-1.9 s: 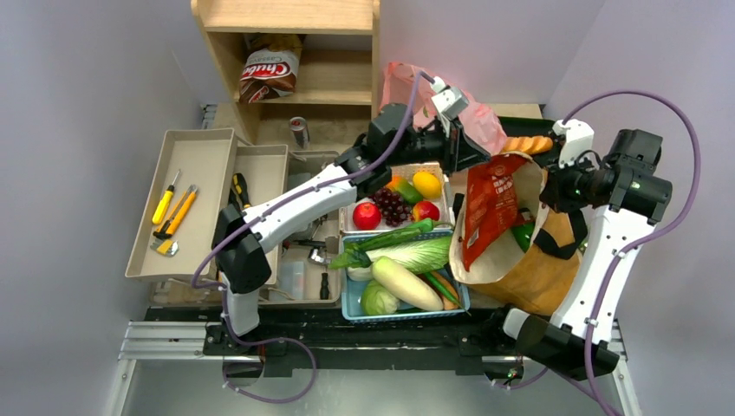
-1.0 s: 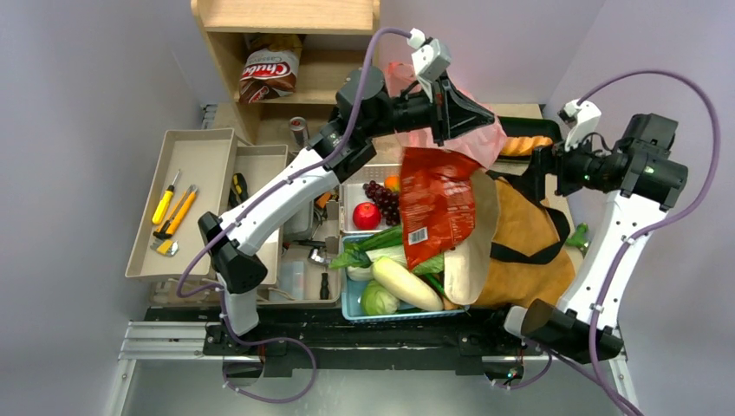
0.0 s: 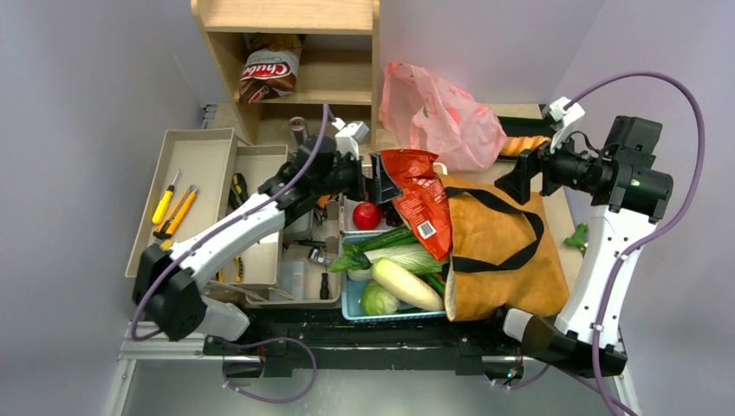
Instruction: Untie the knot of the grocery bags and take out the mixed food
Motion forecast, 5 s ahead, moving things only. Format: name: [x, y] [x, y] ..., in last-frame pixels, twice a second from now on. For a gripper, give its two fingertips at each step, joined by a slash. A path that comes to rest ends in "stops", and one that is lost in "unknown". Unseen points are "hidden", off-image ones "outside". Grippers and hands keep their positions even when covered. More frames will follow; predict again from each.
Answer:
red and cream chip bag: [418, 201] [421, 198] [403, 161] [372, 109] [362, 95] [346, 70] [339, 75] [343, 70] [341, 75] [336, 76] [331, 76]
robot's left gripper: [377, 189]/[401, 192] [419, 200]/[421, 199] [386, 149]/[386, 149] [348, 114]/[348, 114] [342, 78]/[342, 78] [336, 59]/[336, 59] [322, 55]/[322, 55] [332, 48]/[332, 48] [333, 53]/[333, 53] [332, 52]/[333, 59] [326, 78]/[332, 96]
robot's right gripper: [497, 181]/[523, 163] [500, 188]/[528, 170] [501, 185]/[530, 167] [487, 179]/[511, 161] [470, 174]/[491, 156] [441, 169]/[459, 150] [404, 145]/[424, 122] [372, 120]/[393, 88] [359, 101]/[374, 70] [364, 71]/[364, 71] [359, 73]/[359, 73]

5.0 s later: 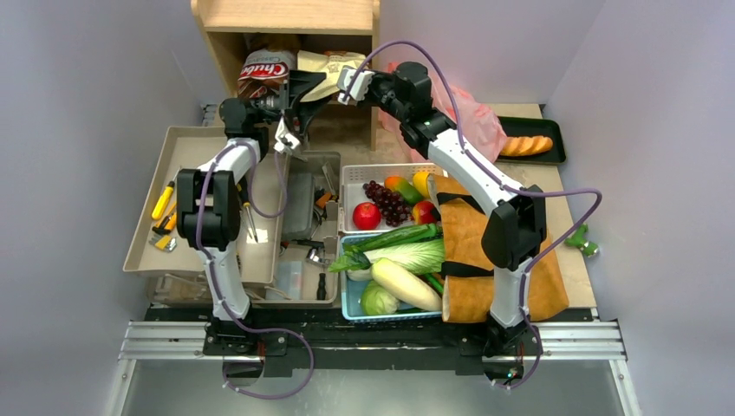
robot's left gripper: [325, 79]/[331, 98] [315, 74]/[322, 107] [295, 78]/[301, 124] [295, 83]/[296, 127] [299, 94]/[294, 100] [289, 120]/[318, 132] [267, 121]/[304, 129] [267, 149]/[306, 154] [314, 146]/[349, 170] [315, 142]/[354, 159] [318, 143]/[356, 160]
robot's right gripper: [359, 73]/[359, 73] [359, 77]/[359, 77] [360, 94]/[360, 94] [359, 102]/[359, 102] [364, 99]/[364, 99] [365, 95]/[365, 95] [359, 114]/[374, 91] [374, 126]/[396, 93] [440, 208]/[466, 183] [440, 239]/[460, 227] [458, 230]/[459, 230]

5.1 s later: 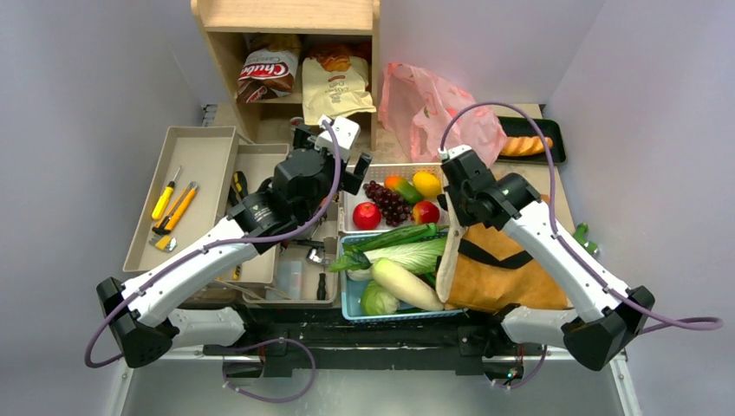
orange tote bag with black handles: [501, 249] [508, 248] [512, 249] [510, 249] [507, 248] [507, 244] [508, 241] [508, 241] [504, 234] [497, 229] [493, 234]
green glass bottle: hidden [521, 232] [521, 237] [521, 237] [520, 235] [520, 231] [522, 228] [523, 228] [518, 223] [496, 218] [483, 218]
robot's left gripper: [323, 143]/[360, 161] [422, 169]/[440, 201] [477, 212]/[483, 235] [469, 197]/[478, 212] [452, 155]/[466, 180] [478, 164]/[484, 193] [450, 155]/[456, 187] [482, 169]/[485, 201] [482, 172]/[482, 173] [452, 171]/[452, 171] [450, 177]/[450, 177]
robot's right gripper: [470, 214]/[470, 214] [519, 197]/[519, 197] [539, 222]/[539, 222] [516, 236]/[537, 224] [531, 230]/[531, 230] [531, 204]/[531, 204] [537, 198]/[537, 198] [536, 198]/[536, 198] [532, 193]/[532, 193] [522, 184]/[522, 184] [530, 209]/[530, 209]

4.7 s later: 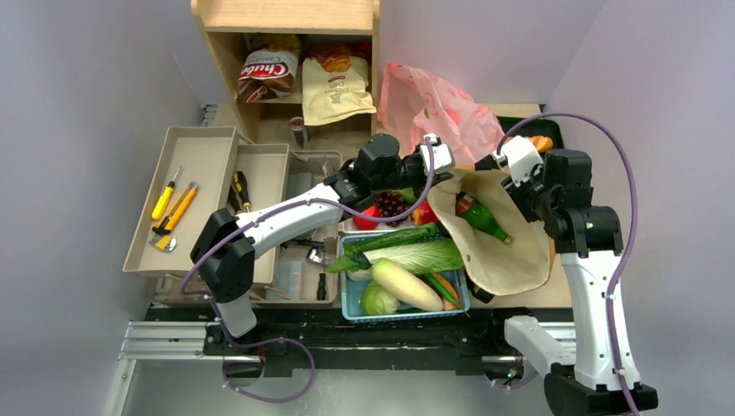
orange tote bag with black handles: [493, 231] [493, 237] [496, 242] [489, 244] [491, 243] [500, 244] [499, 248] [501, 250] [501, 251] [496, 248] [490, 251]
green glass bottle: [481, 217] [485, 218] [488, 222] [489, 222] [489, 225] hidden [494, 239] hidden hidden hidden hidden
robot's left gripper: [452, 175]/[452, 175] [449, 192]/[449, 192] [458, 231]/[458, 231] [442, 177]/[444, 213] [503, 236]/[496, 249] [511, 229]/[504, 240] [503, 244]/[490, 256] [517, 241]/[501, 253] [511, 233]/[495, 246] [506, 235]/[503, 237] [495, 230]/[495, 230]
robot's right gripper: [525, 199]/[536, 192] [522, 216]/[522, 216] [517, 229]/[517, 229] [510, 222]/[510, 222] [504, 221]/[504, 221] [503, 227]/[503, 227] [499, 225]/[499, 225] [495, 222]/[495, 222] [489, 227]/[489, 227] stops

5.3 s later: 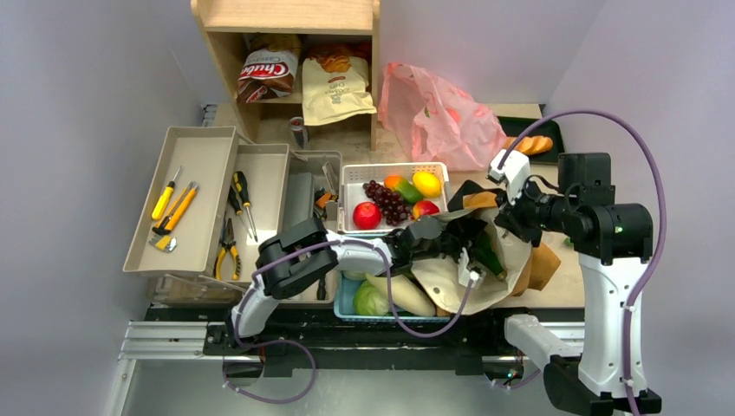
orange tote bag with black handles: [487, 251] [488, 249] [491, 252] [495, 255] [493, 254] [489, 256] [493, 248] [498, 236] [496, 215] [489, 234] [493, 232]
green glass bottle: [485, 252] [485, 252] [487, 256] hidden [487, 260] [488, 260] [487, 256] [490, 247] [488, 234] stops
robot's left gripper: [485, 222]/[485, 222] [493, 225]/[484, 237] [505, 248]/[491, 258] [498, 260]/[488, 265] [497, 255]/[497, 255] [487, 231]/[487, 231] [467, 203]/[463, 235] [444, 165]/[461, 191] [448, 187]/[448, 187] [456, 184]/[456, 184] [459, 177]/[459, 177]
robot's right gripper: [496, 220]/[496, 220] [493, 217]/[493, 217] [490, 219]/[490, 219] [486, 223]/[486, 223] [489, 224]/[489, 224] [501, 223]/[501, 223] [508, 209]/[508, 209] [507, 184]/[507, 184] [506, 153]/[529, 136] [488, 215]/[499, 200] [480, 245]/[484, 240]

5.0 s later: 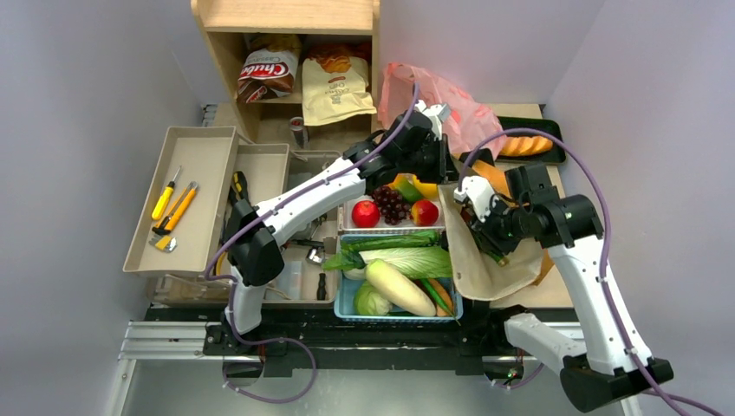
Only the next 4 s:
orange tote bag with black handles: [494, 232] [493, 227] [492, 221] [491, 218] [489, 218] [489, 215] [493, 219] [496, 219] [500, 215]
robot's left gripper: [459, 177]/[459, 177] [450, 175]/[450, 175] [446, 177]/[446, 177] [442, 185]/[442, 185] [446, 191]/[446, 191] [447, 191]/[447, 191] [450, 192]/[450, 192] [451, 193]/[451, 193] [453, 198]/[453, 198]
robot's right gripper: [484, 246]/[487, 241] [498, 259]/[501, 256] [502, 252]/[506, 249] [491, 256]/[501, 247] [492, 255]/[501, 247] [505, 238]/[505, 238] [495, 242]/[504, 234] [487, 253]/[499, 242] [487, 251]/[507, 235]

